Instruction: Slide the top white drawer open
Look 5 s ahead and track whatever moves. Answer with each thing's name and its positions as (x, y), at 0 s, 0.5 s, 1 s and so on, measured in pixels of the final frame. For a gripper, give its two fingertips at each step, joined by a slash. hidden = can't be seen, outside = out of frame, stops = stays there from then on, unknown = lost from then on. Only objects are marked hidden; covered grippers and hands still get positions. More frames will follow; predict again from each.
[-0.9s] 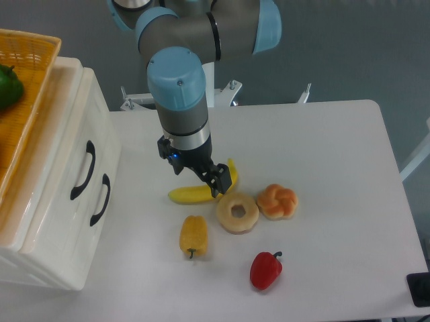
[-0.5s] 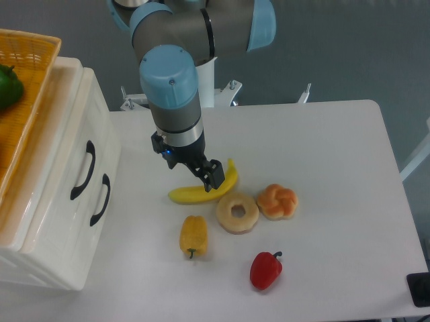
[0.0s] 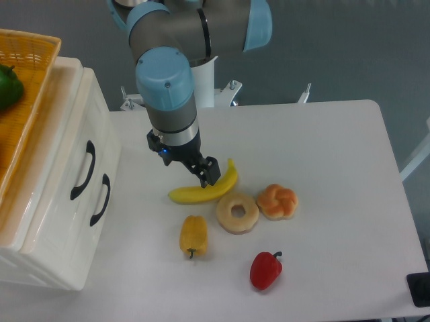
gripper: (206, 183)/(172, 163) (195, 183)/(161, 163) (172, 186)/(134, 169) (160, 181)/(120, 168) (152, 184)/(110, 174) (142, 186)/(101, 175) (140, 175)/(99, 167) (138, 176)/(96, 168) (134, 177)/(92, 168) (131, 179)/(89, 170) (131, 181)/(89, 171)

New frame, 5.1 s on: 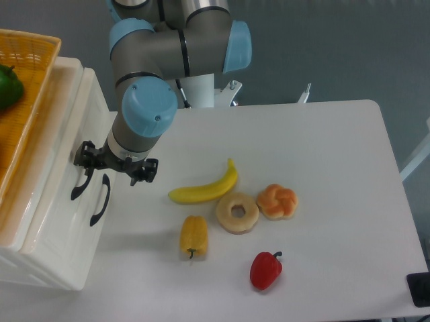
top white drawer with black handle: (30, 165) (30, 165) (31, 165) (38, 166) (46, 166) (54, 168) (66, 169) (79, 170) (85, 171) (91, 172) (93, 174)
gripper: (131, 181)/(89, 172) (129, 183)/(88, 173) (131, 184)/(90, 173) (139, 183)/(98, 173) (147, 183)/(106, 173) (155, 183)/(114, 174) (167, 186)/(127, 176) (180, 187)/(139, 178) (186, 187)/(145, 178) (192, 187)/(152, 179) (195, 187)/(155, 180)

